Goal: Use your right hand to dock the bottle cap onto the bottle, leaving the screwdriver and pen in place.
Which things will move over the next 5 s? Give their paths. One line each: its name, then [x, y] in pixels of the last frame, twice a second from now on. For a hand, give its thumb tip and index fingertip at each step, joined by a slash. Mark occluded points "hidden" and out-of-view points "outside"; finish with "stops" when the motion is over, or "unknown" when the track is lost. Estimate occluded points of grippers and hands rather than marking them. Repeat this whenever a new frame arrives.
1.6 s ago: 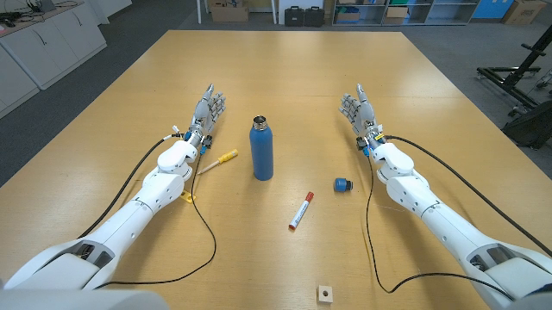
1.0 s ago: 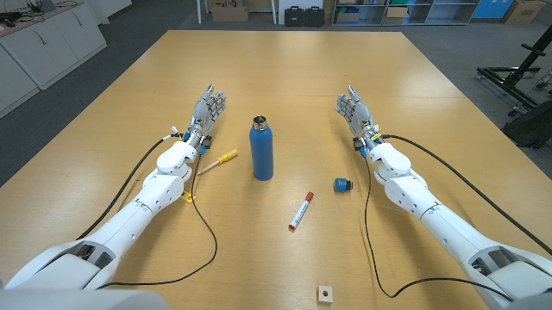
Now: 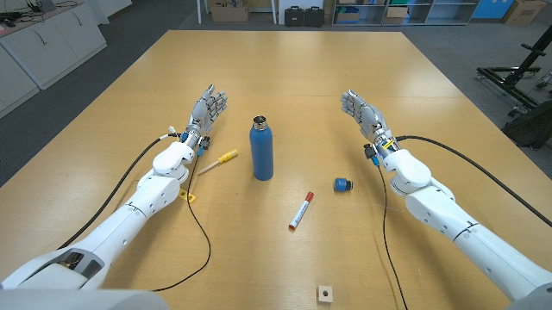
left robot hand: [213, 85]/[223, 92] [213, 87]/[225, 93] [213, 88]/[225, 93] [212, 87]/[225, 92] [212, 86]/[226, 92] [214, 85]/[228, 91] [216, 84]/[230, 90] [217, 84]/[232, 90] [219, 83]/[234, 90] [222, 83]/[235, 90] [225, 82]/[238, 88]
right robot hand: [349, 90]/[343, 94] [345, 101]/[344, 99] [344, 112]/[346, 106] [347, 122]/[350, 113] [344, 132]/[350, 121] [341, 140]/[349, 126] [338, 147]/[349, 131] [336, 154]/[347, 135] [334, 160]/[345, 140] [333, 167]/[343, 146] [334, 174]/[344, 152]

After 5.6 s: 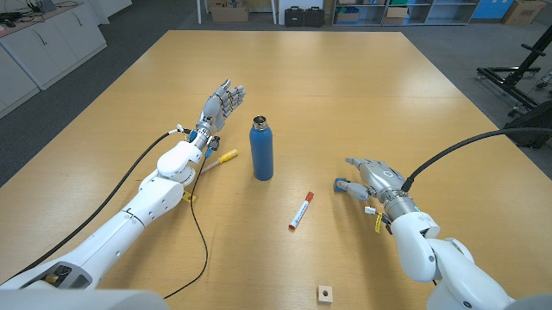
right robot hand: [336, 183]/[346, 159] [335, 184]/[343, 162] [335, 186]/[341, 164] [334, 187]/[339, 166] [335, 189]/[338, 167] [335, 190]/[338, 168] [336, 191]/[337, 170] [337, 192]/[337, 172] stops

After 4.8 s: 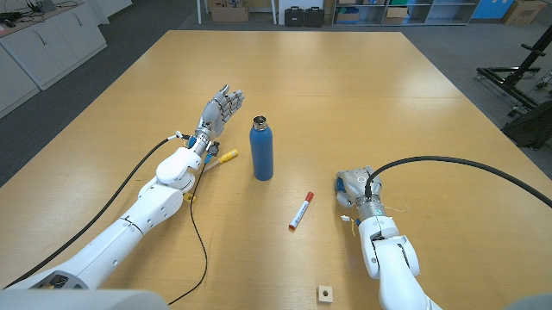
blue bottle cap: [344, 184] [345, 184] [347, 179] [348, 172] [348, 164] [349, 156] [350, 148] [350, 140] [347, 131] [344, 123] [333, 115]
right robot hand: [339, 191]/[338, 176] [340, 190]/[340, 175] [341, 186]/[343, 170] [342, 179]/[345, 164] [342, 171]/[347, 156] [343, 162]/[349, 147] [344, 154]/[350, 139] [344, 145]/[351, 130] [341, 136]/[348, 122] [338, 127]/[345, 114] [328, 119]/[334, 106]

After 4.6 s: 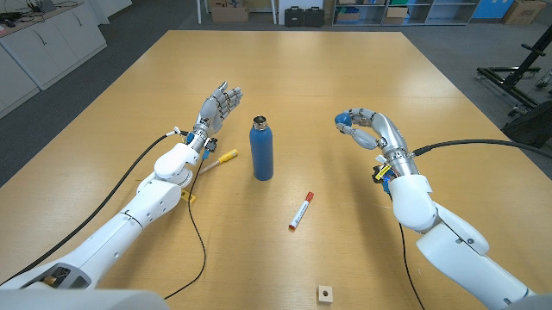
blue bottle cap: [343, 121] [331, 114] [318, 106] [306, 100] [297, 96] [286, 94] [274, 95] [264, 98] [260, 102] [259, 106] [261, 109]
right robot hand: [337, 126]/[344, 113] [325, 117]/[332, 105] [314, 109]/[319, 97] [302, 102]/[307, 91] [293, 98]/[298, 86] [283, 96]/[286, 84] [271, 98]/[274, 85] [261, 101]/[264, 87] [257, 105]/[259, 91] [257, 109]/[259, 96] [259, 111]/[260, 98]

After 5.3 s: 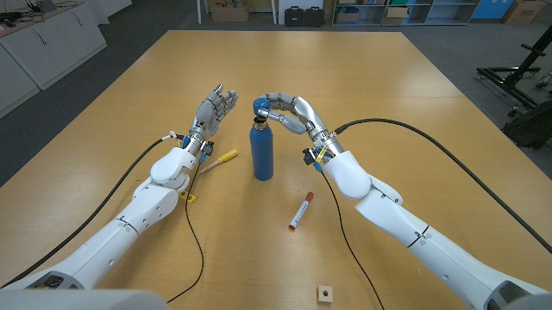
blue bottle cap: [261, 109] [260, 110] [258, 112] [258, 113] [257, 116] [257, 117] stops
right robot hand: [259, 111]/[260, 98] [257, 113]/[259, 100] [255, 114]/[258, 101] [254, 116]/[257, 103] [254, 119]/[256, 105] [254, 120]/[256, 106] [254, 122]/[255, 108] [255, 121]/[255, 106] [257, 119]/[258, 103] [264, 113]/[267, 100] [278, 109]/[280, 99]

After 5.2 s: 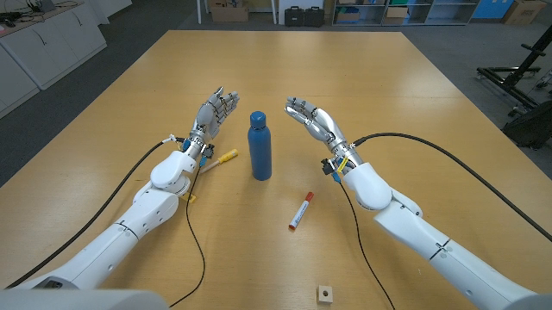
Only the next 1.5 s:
right robot hand: [285, 108]/[287, 99] [310, 108]/[312, 102] [327, 111]/[330, 105] [340, 116]/[344, 110]

